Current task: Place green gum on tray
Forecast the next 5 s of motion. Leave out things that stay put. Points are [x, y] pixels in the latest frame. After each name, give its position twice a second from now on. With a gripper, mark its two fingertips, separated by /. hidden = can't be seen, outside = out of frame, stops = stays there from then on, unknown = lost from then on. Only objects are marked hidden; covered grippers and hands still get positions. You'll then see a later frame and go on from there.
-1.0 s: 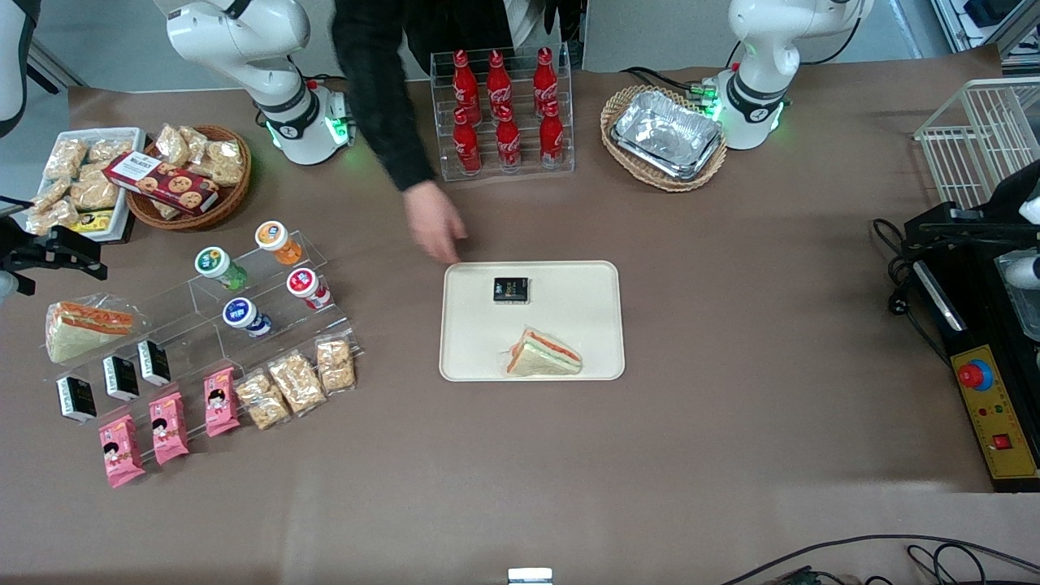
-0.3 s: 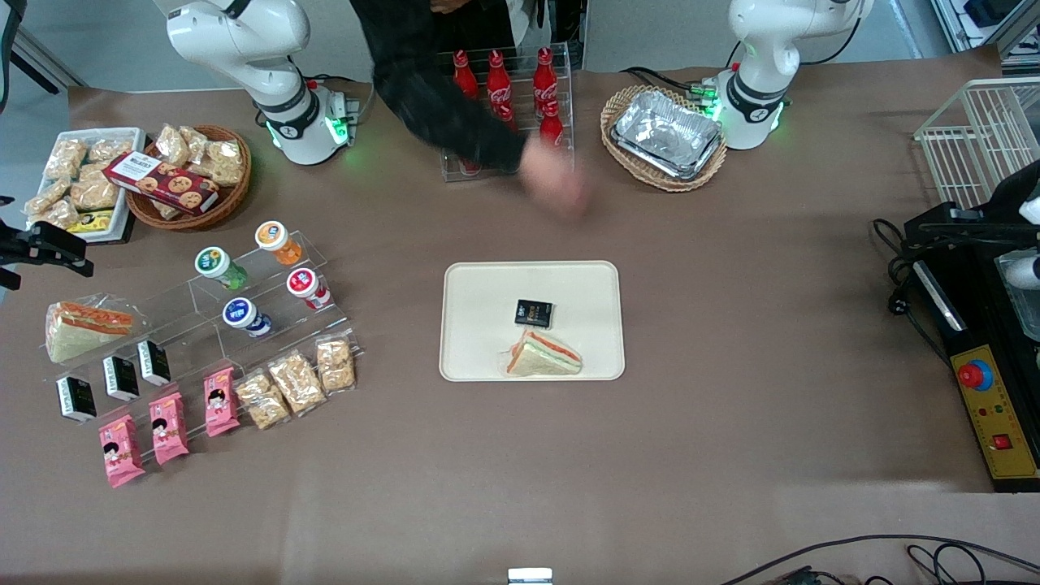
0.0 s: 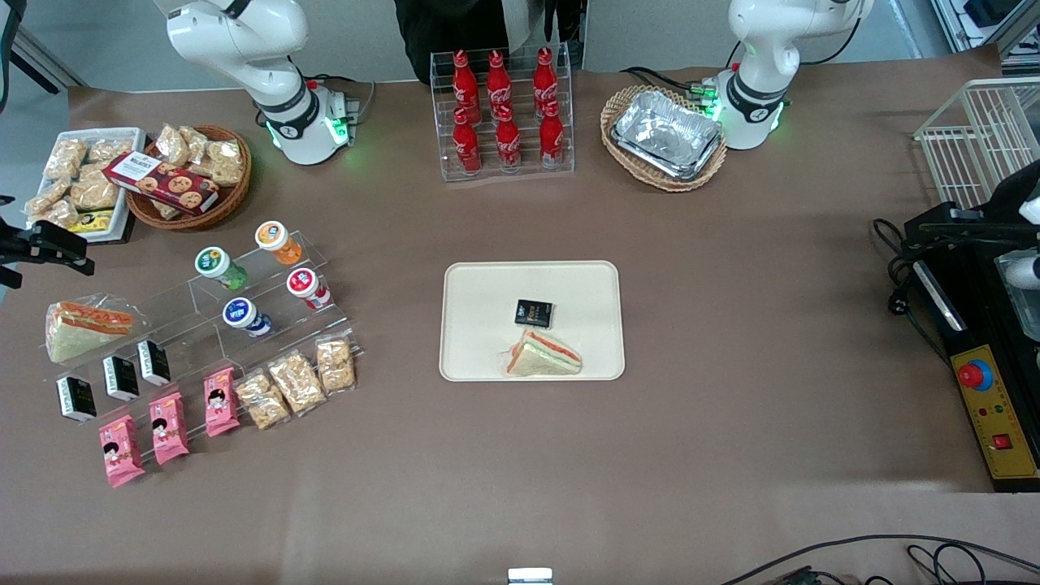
green gum bottle: [219, 268] [219, 268] [219, 268] [219, 268] [219, 268] [219, 268] [218, 268] [271, 222] [336, 185] [469, 211] [489, 244]
gripper: [26, 281]/[92, 269] [49, 248]/[106, 240] [117, 197]/[169, 190] [169, 234]/[217, 229] [195, 261]/[240, 257] [200, 268]/[233, 266] [195, 270]/[222, 268] [157, 212]/[192, 209] [321, 174]/[355, 174] [456, 203]/[484, 202] [479, 239]/[504, 239]

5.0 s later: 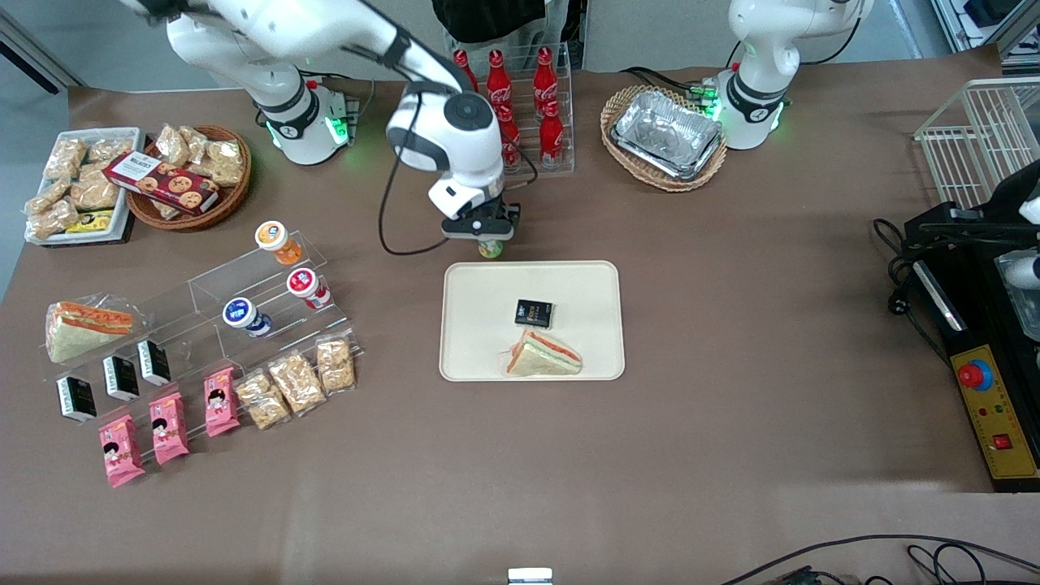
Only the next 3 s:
green gum bottle: [489, 242] [491, 267] [486, 272] stops
gripper: [478, 237]/[502, 237] [480, 266]/[504, 268] [477, 275]/[500, 277] [464, 283]/[504, 288] [426, 249]/[474, 254] [248, 253]/[305, 258] [169, 266]/[228, 271]

